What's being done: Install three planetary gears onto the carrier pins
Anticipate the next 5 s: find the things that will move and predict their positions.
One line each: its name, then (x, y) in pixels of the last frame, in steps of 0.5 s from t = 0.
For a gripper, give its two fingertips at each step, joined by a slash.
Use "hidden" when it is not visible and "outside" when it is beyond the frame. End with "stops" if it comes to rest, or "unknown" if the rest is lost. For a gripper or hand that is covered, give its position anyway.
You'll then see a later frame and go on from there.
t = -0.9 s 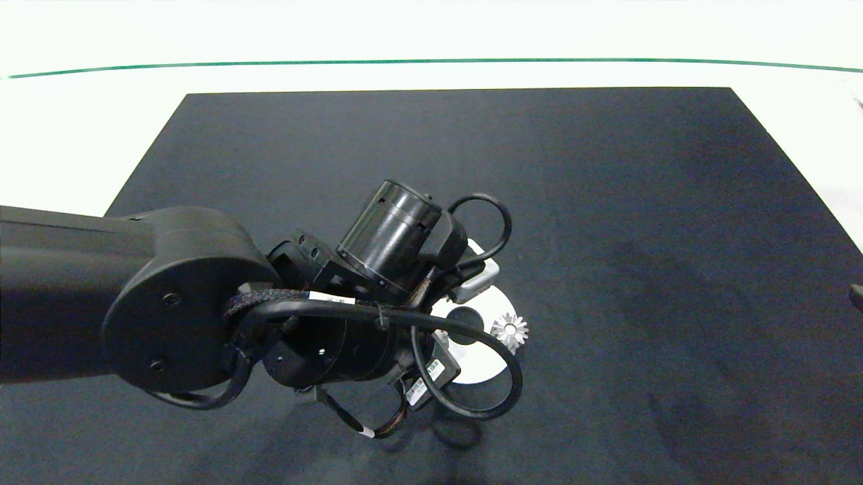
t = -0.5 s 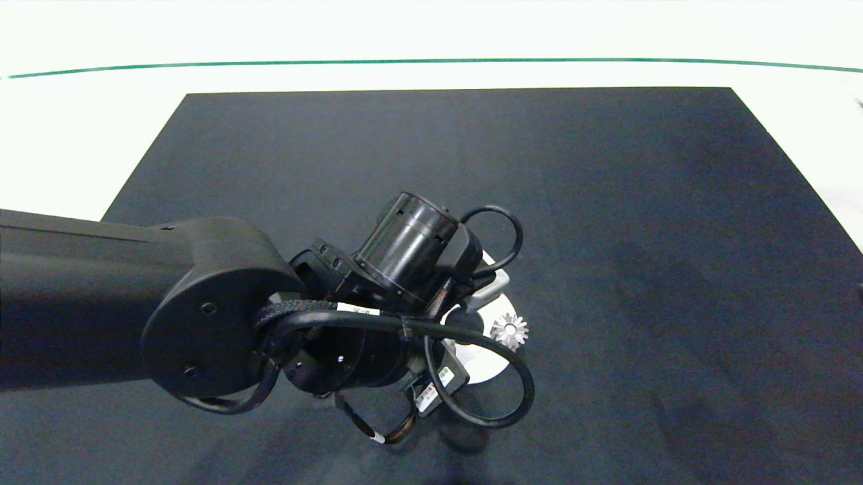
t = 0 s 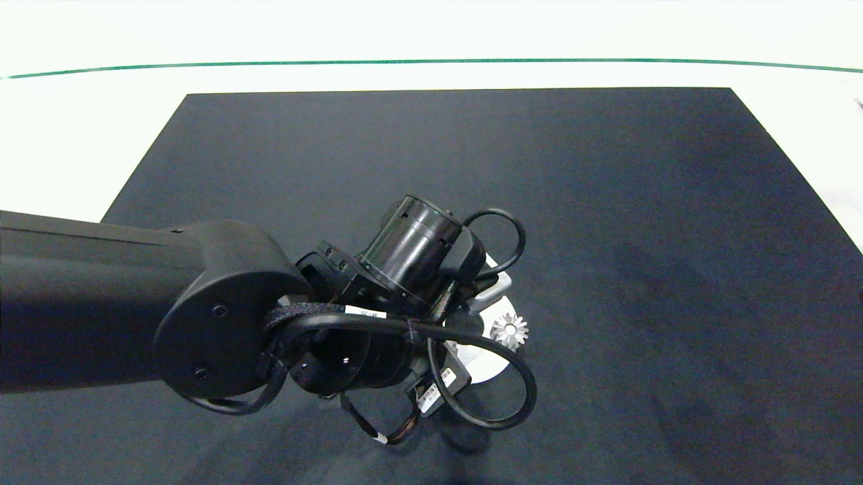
robot's left gripper: (436, 341)/(440, 347) (435, 340)/(439, 346) (432, 338)/(436, 345) (429, 336)/(433, 342) (431, 335)/(435, 341) (433, 335)/(437, 341) (432, 336)/(436, 342) (414, 308)/(461, 368) (411, 308)/(463, 373) (356, 265)/(417, 324) (67, 208)/(176, 243)

